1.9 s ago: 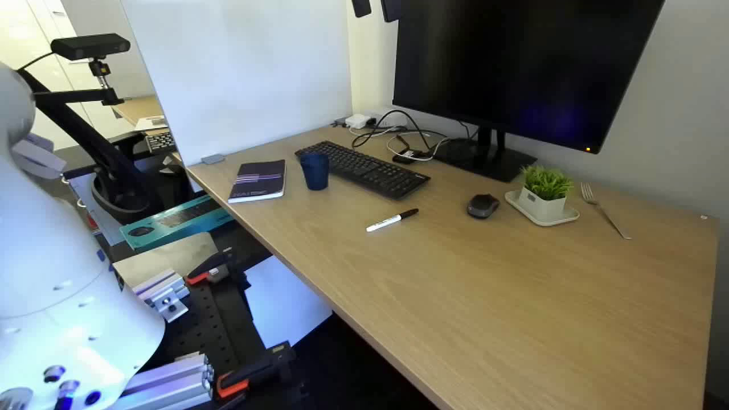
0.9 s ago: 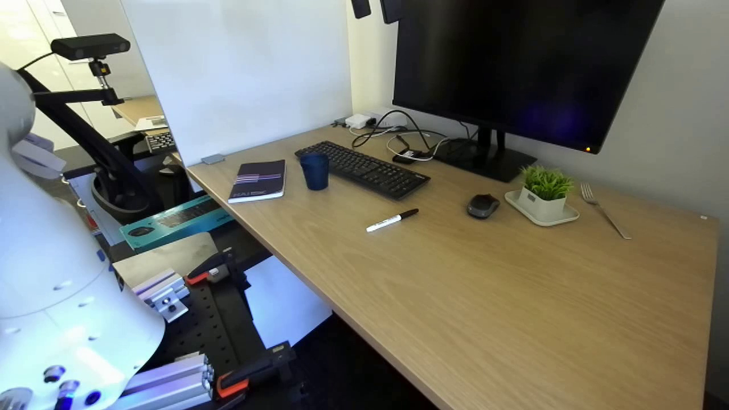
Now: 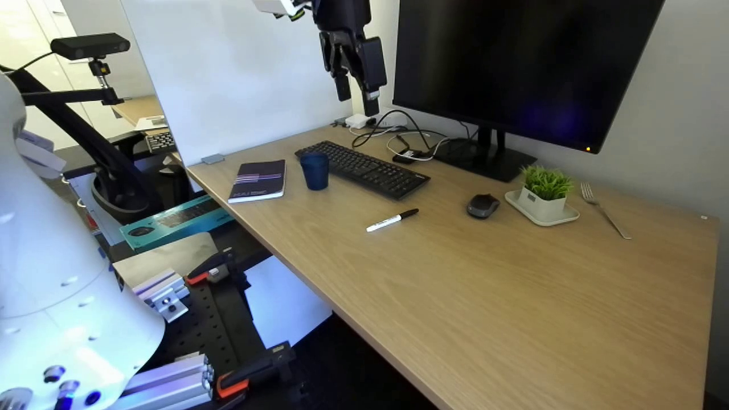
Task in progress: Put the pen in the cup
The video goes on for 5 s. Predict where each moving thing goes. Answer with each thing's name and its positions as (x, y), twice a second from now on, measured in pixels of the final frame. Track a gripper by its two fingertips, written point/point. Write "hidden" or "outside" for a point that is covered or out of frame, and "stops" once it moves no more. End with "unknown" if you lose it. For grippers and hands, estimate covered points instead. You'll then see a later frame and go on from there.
gripper: (374, 112)/(347, 99) (362, 149)/(338, 136) (370, 170)/(347, 155) (380, 199)/(357, 180) (383, 212)/(361, 192) (382, 227)/(360, 206) (389, 236)/(366, 215) (391, 236)/(368, 216) (390, 235)/(375, 224) (387, 230)/(384, 228) (393, 227)/(390, 224)

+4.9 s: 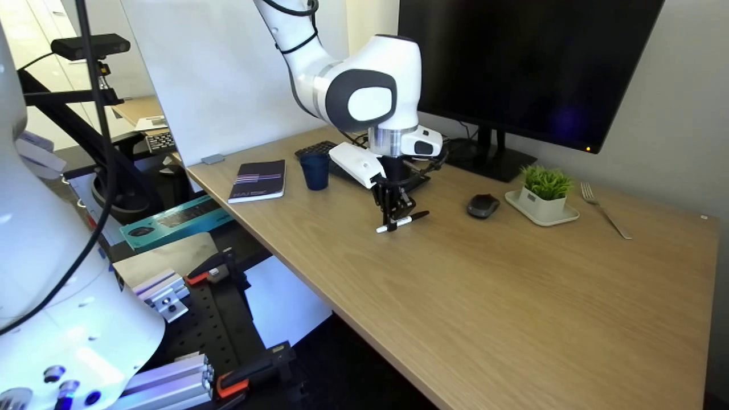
white pen with black cap: (403, 221) (391, 186) (380, 151) (361, 121) (340, 93) (325, 75) (322, 75) (318, 76) (305, 80) (292, 84) (284, 93)
gripper: (392, 229)/(389, 226) (384, 200)/(381, 197) (367, 150)/(365, 147) (349, 105)/(350, 102) (329, 71)/(331, 68) (310, 69)/(311, 66) (309, 69)/(310, 66) (309, 69)/(310, 66) (300, 73)/(302, 70) (281, 73)/(283, 70) (269, 89)/(271, 87)

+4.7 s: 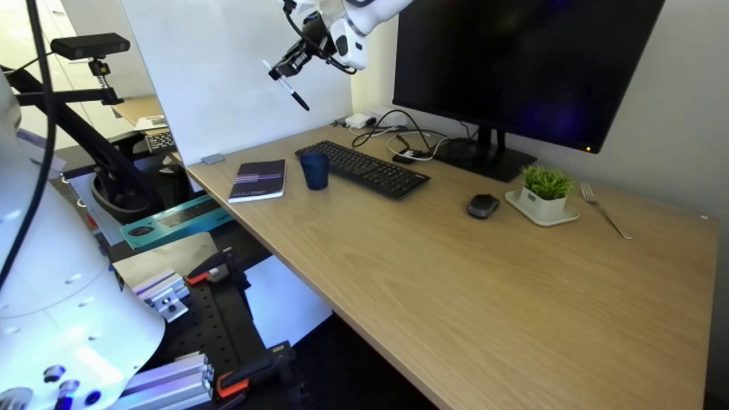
white pen with black cap: (286, 85) (283, 99) (279, 113) (280, 124) (283, 133) (288, 141) (293, 148) (296, 154) (300, 158) (308, 164) (308, 164)
gripper: (274, 79)/(275, 76) (268, 96)/(270, 93) (267, 108)/(269, 105) (266, 115)/(267, 112) (269, 125)/(271, 122) (276, 135)/(278, 132) (283, 142)/(284, 138) (284, 149)/(285, 146) (284, 150)/(286, 145) (283, 155)/(290, 138) (302, 146)/(307, 123)

